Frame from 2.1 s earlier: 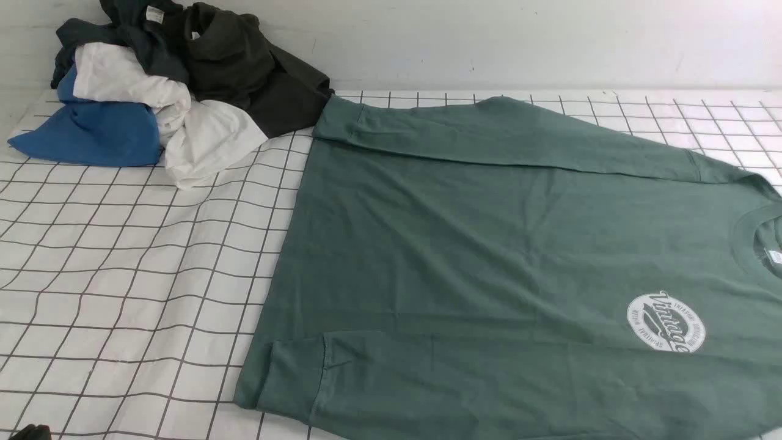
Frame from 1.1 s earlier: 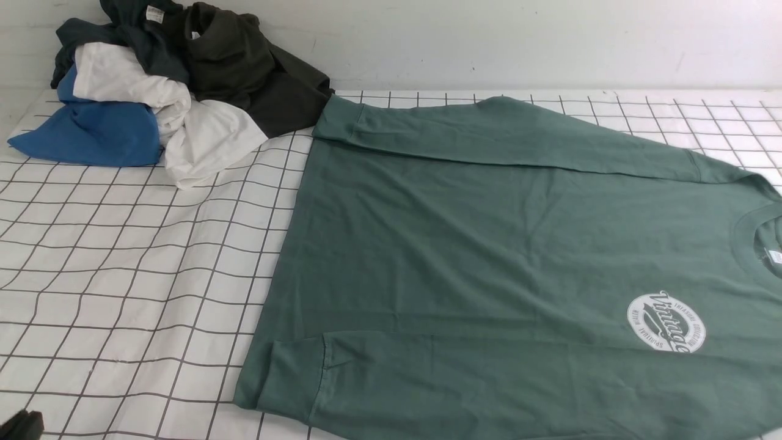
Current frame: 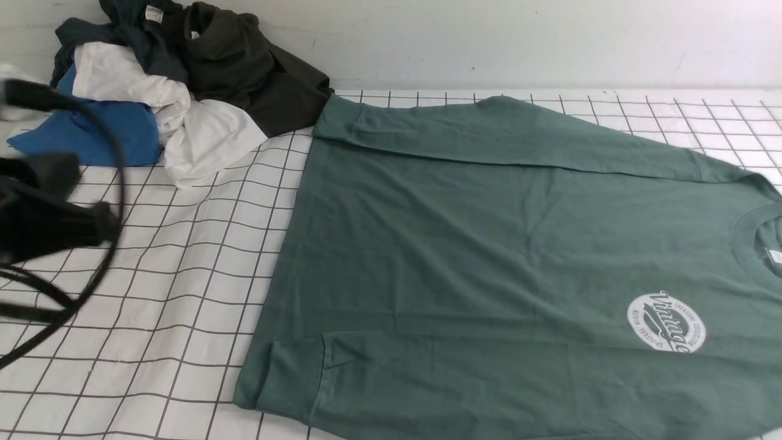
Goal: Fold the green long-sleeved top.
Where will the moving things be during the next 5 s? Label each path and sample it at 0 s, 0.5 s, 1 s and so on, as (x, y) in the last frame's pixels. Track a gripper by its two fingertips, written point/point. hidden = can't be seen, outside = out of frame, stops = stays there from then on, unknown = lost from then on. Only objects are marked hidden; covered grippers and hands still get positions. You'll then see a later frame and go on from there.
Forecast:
robot's left gripper: (87, 173)/(87, 173) (263, 368)/(284, 376) (276, 366)/(300, 375) (319, 224)/(320, 225) (317, 174)/(321, 175) (313, 93)/(343, 95) (316, 131)/(342, 129) (329, 120)/(329, 120) (327, 102)/(333, 102) (327, 131)/(336, 132) (327, 89)/(329, 89)
robot's right gripper: outside (708, 354)/(708, 354) (676, 323)/(676, 323) (674, 320)/(674, 320) (672, 309)/(672, 309) (617, 352)/(617, 352) (585, 406)/(585, 406) (593, 399)/(594, 399) (600, 379)/(600, 378) (596, 396)/(596, 395) (597, 393)/(597, 393)

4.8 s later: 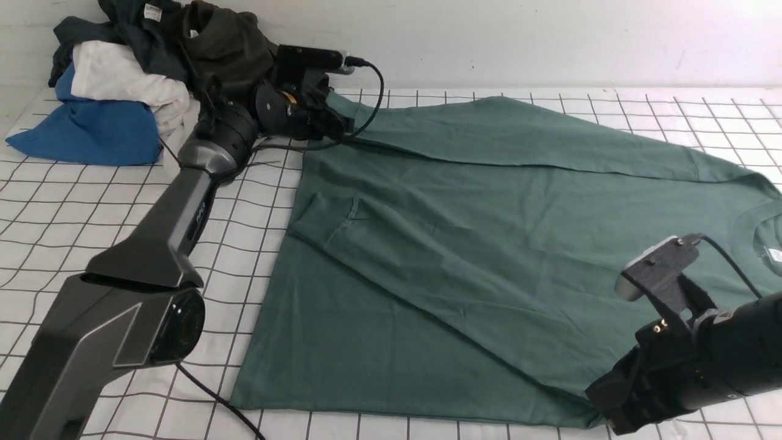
robot's left gripper: (331, 120)/(333, 120) (328, 116)/(331, 117) (298, 121)/(321, 119) (318, 122)/(333, 122) (344, 83)/(346, 83) (336, 55)/(337, 56) (310, 88)/(331, 89) (303, 104)/(324, 102) (330, 124)/(332, 125) (329, 83)/(331, 83) (315, 110)/(333, 112)
robot's right gripper: (596, 396)/(596, 396) (598, 388)/(598, 388) (602, 372)/(602, 371) (602, 370)/(602, 370) (602, 370)/(602, 370) (602, 363)/(603, 363) (608, 359)/(609, 359) (608, 350)/(608, 349) stops

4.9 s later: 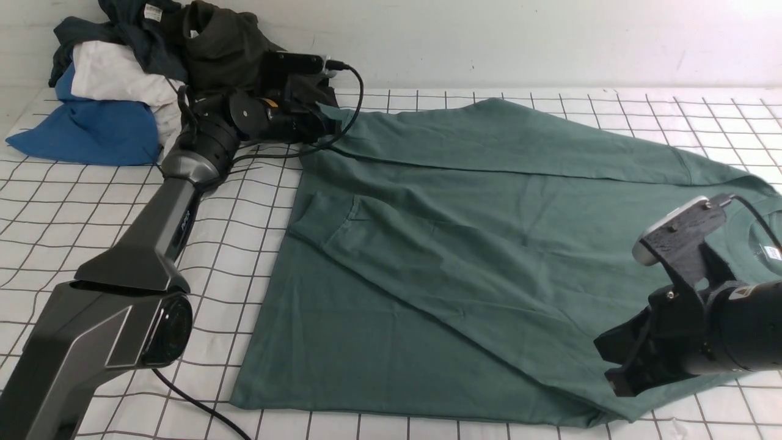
robot's left gripper: (320, 119)/(332, 120) (319, 112)/(330, 112) (314, 121)/(330, 122) (321, 84)/(323, 84) (323, 119)/(325, 120) (325, 130)/(327, 130) (328, 79)/(328, 79) (319, 102)/(333, 102) (301, 114)/(321, 115) (308, 132)/(311, 132) (318, 100)/(318, 100)
robot's right gripper: (604, 347)/(604, 347) (597, 356)/(597, 355) (593, 358)/(593, 357) stops

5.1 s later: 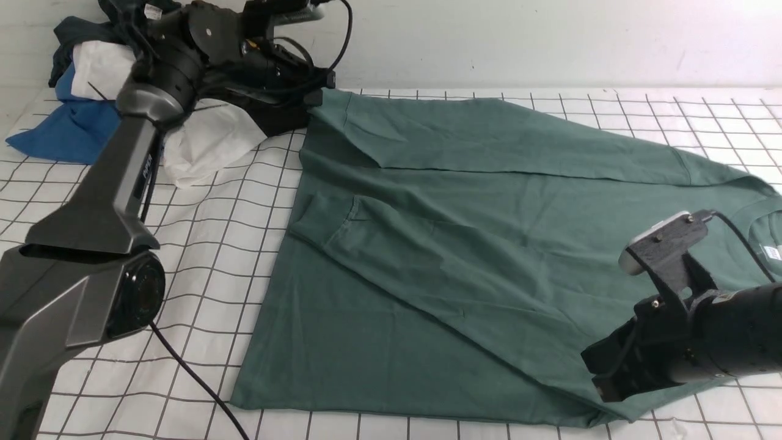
robot's left gripper: (323, 98)/(323, 98) outside (321, 110)/(321, 110) (266, 227)/(268, 227) (264, 169)/(296, 183) (282, 352)/(304, 371) (279, 381)/(297, 397) (280, 381)/(297, 397) (275, 387)/(293, 403) (294, 400)/(294, 401) (293, 398)/(293, 398)
robot's right gripper: (591, 359)/(591, 359) (619, 313)/(619, 312) (666, 287)/(666, 287) (665, 283)/(666, 283) (671, 287)/(671, 286) (731, 199)/(744, 200) (662, 224)/(693, 221) (672, 230)/(676, 229) (681, 203)/(685, 203) (643, 223)/(663, 221) (679, 189)/(680, 189)

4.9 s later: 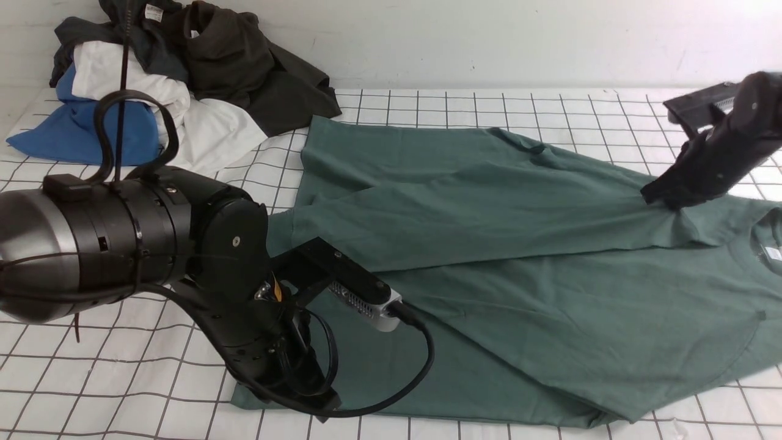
green long-sleeved top: (500, 277) (501, 276) (501, 276) (501, 276) (502, 275) (507, 271) (516, 262) (505, 253) (501, 235) (505, 217) (506, 213)
robot's left gripper: (294, 399)/(294, 399) (287, 400)/(287, 400) (282, 312)/(282, 312) (268, 372)/(268, 372) (276, 384)/(278, 421) (239, 349)/(239, 351) (219, 304)/(220, 305) (200, 313)/(200, 314) (206, 227)/(208, 228) (283, 134)/(284, 135) (266, 103)/(295, 110)
robot's right gripper: (671, 206)/(672, 205) (686, 177)/(689, 175) (710, 127)/(726, 122) (625, 114)/(625, 114) (569, 158)/(569, 158) (644, 109)/(644, 108) (705, 413)/(710, 388) (704, 376)/(707, 366) (748, 221)/(749, 219) (652, 166)/(657, 162) (591, 166)/(600, 161)

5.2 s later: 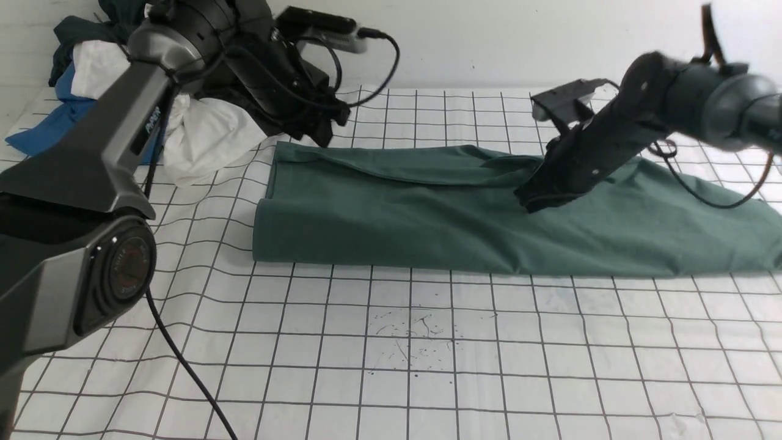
green long-sleeved top: (506, 213) (506, 210) (502, 213) (494, 218) (493, 218) (494, 218) (501, 218) (504, 217) (516, 214) (499, 210) (475, 219)
robot's left gripper: (308, 135)/(329, 142) (356, 164)/(358, 165) (327, 208)/(328, 208) (284, 241)/(285, 242) (185, 75)/(187, 76) (36, 273)/(38, 275) (58, 296)/(60, 297) (82, 276)/(85, 277) (98, 304)/(100, 305) (172, 318)/(174, 319) (177, 318)/(179, 319)
robot's right gripper: (530, 203)/(530, 202) (560, 93)/(560, 93) (750, 187)/(750, 187) outside (733, 239)/(768, 246) (752, 239)/(755, 240) (759, 228)/outside (745, 247)/(779, 256) outside (426, 125)/(428, 124) (351, 162)/(378, 158)

